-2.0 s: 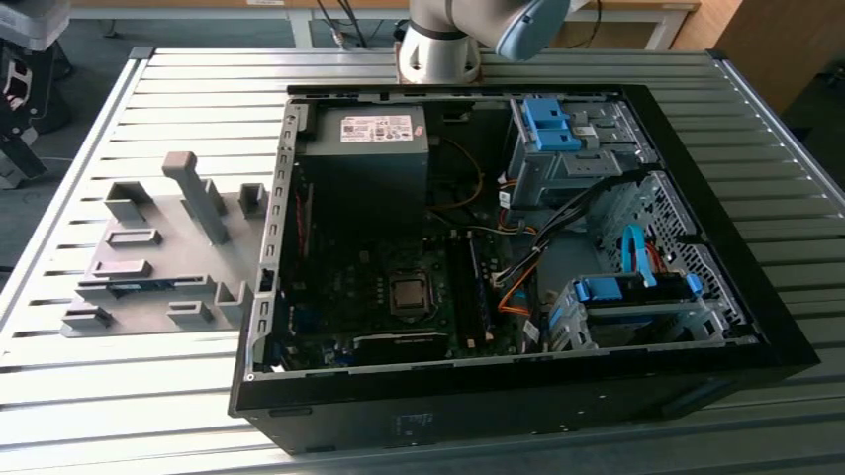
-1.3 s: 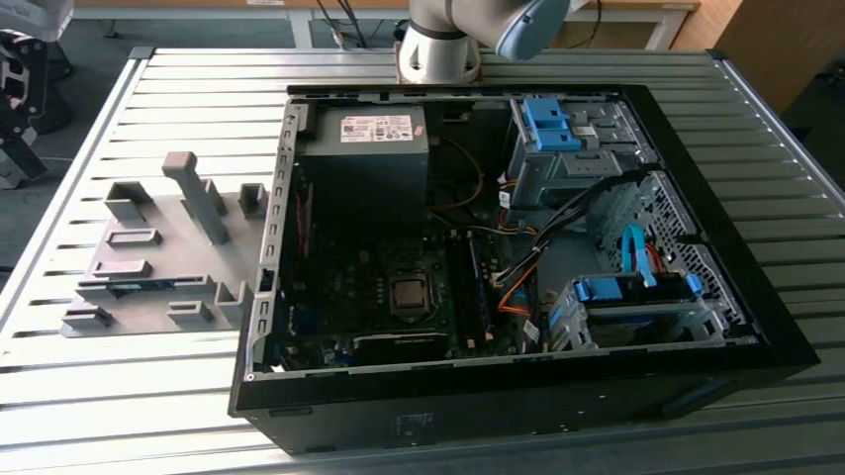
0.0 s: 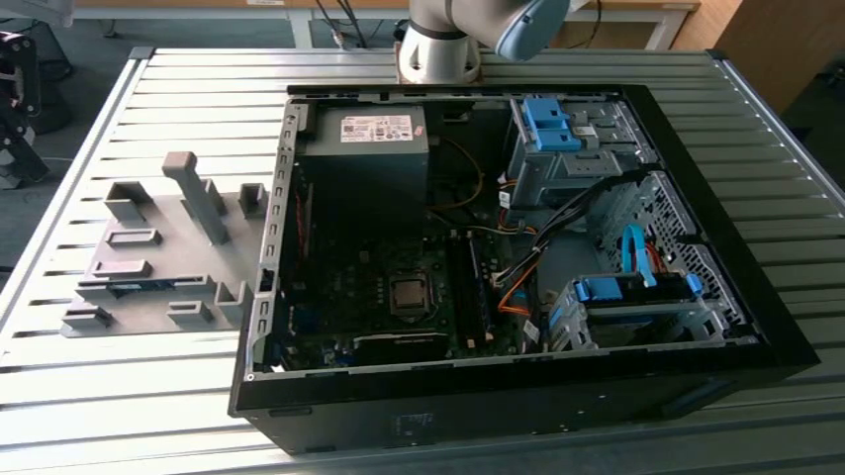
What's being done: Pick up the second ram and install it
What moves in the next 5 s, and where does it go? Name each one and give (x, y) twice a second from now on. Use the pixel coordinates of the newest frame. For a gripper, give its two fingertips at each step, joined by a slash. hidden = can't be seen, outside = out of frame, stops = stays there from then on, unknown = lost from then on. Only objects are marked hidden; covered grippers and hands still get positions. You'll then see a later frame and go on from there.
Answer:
gripper: (40, 180)/(40, 181) (41, 182)/(41, 182) (42, 183)/(42, 184) (44, 185)/(43, 185) (45, 186)/(44, 186) (45, 186)/(44, 186) (45, 186)/(44, 187) (47, 188)/(42, 196) (51, 192)/(44, 205) (57, 184)/(49, 203) (63, 185)/(55, 204)

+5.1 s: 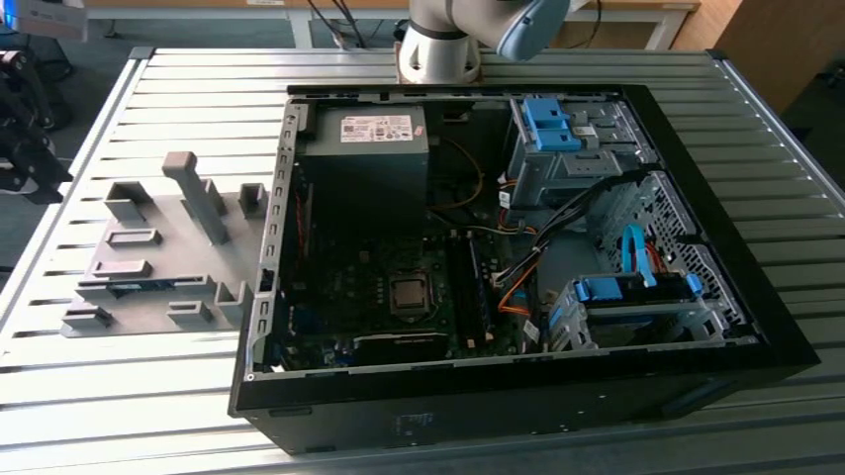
gripper: (64, 186)/(56, 205) (68, 191)/(60, 210) (73, 196)/(64, 214) (74, 196)/(64, 215) (75, 193)/(62, 218) (77, 195)/(64, 221) (82, 202)/(69, 227) (87, 207)/(74, 232) (92, 215)/(81, 239) stops

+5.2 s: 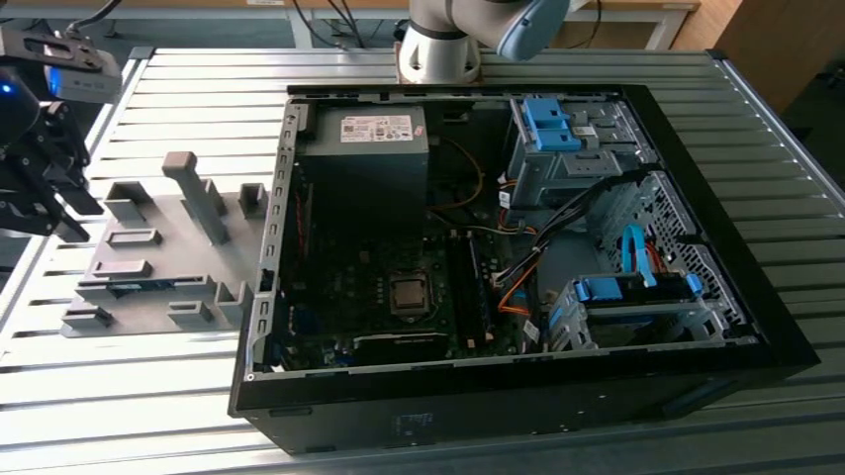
gripper: (95, 218)/(83, 243) (99, 225)/(87, 249) (103, 231)/(92, 255) (109, 237)/(98, 261) (113, 242)/(103, 266) (114, 244)/(104, 268) (115, 244)/(104, 268) (119, 246)/(107, 275) (123, 250)/(111, 279) (125, 254)/(113, 283) (127, 256)/(115, 285)

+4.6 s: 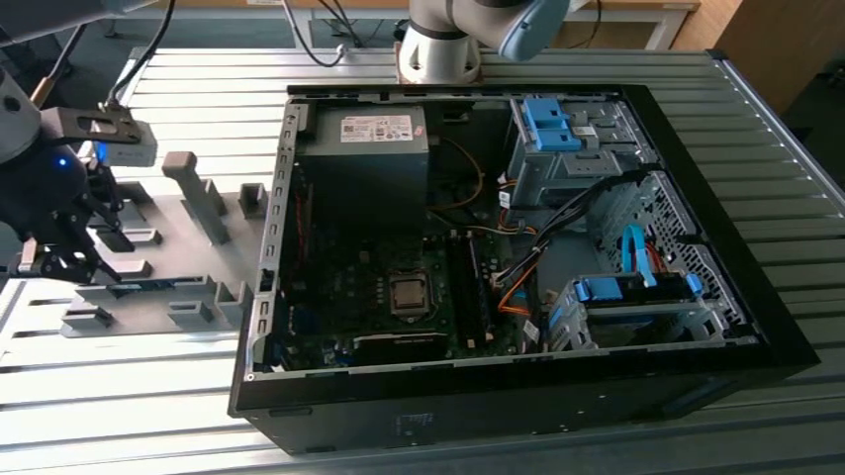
gripper: (125, 254)/(113, 283) (127, 257)/(116, 286) (131, 262)/(120, 290) (134, 266)/(124, 294) (136, 268)/(125, 296) (136, 268)/(125, 296) (137, 269)/(126, 298) (140, 273)/(130, 301) (142, 275)/(132, 302) (142, 279)/(134, 300) (141, 283)/(136, 298)

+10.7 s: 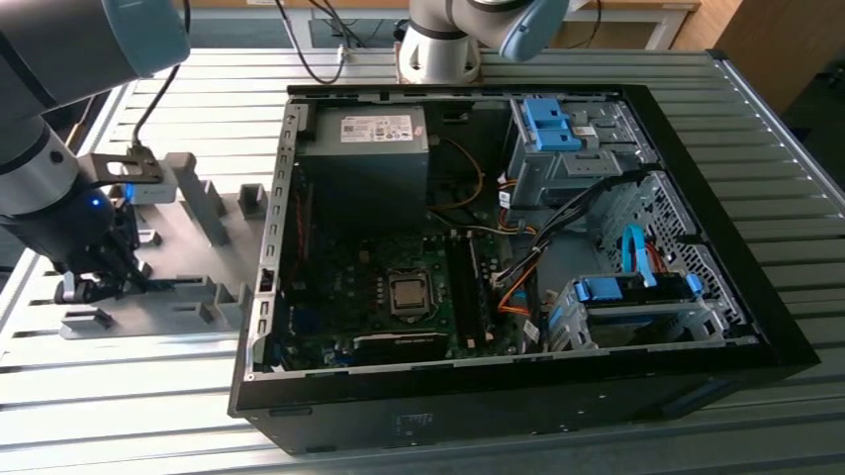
green RAM stick: (143, 285) (141, 284) (140, 283) (140, 282) (140, 282) (138, 280) (136, 279) (135, 277) (132, 274) (130, 271) (128, 268)
gripper: (139, 289)/(138, 291) (137, 287)/(136, 290) (136, 286)/(135, 289) (136, 285)/(135, 288) (135, 285)/(134, 288) (134, 284)/(133, 287) (132, 282)/(131, 285) (130, 280)/(129, 283) (128, 277)/(127, 280) (125, 274)/(124, 277) (122, 271)/(121, 274)

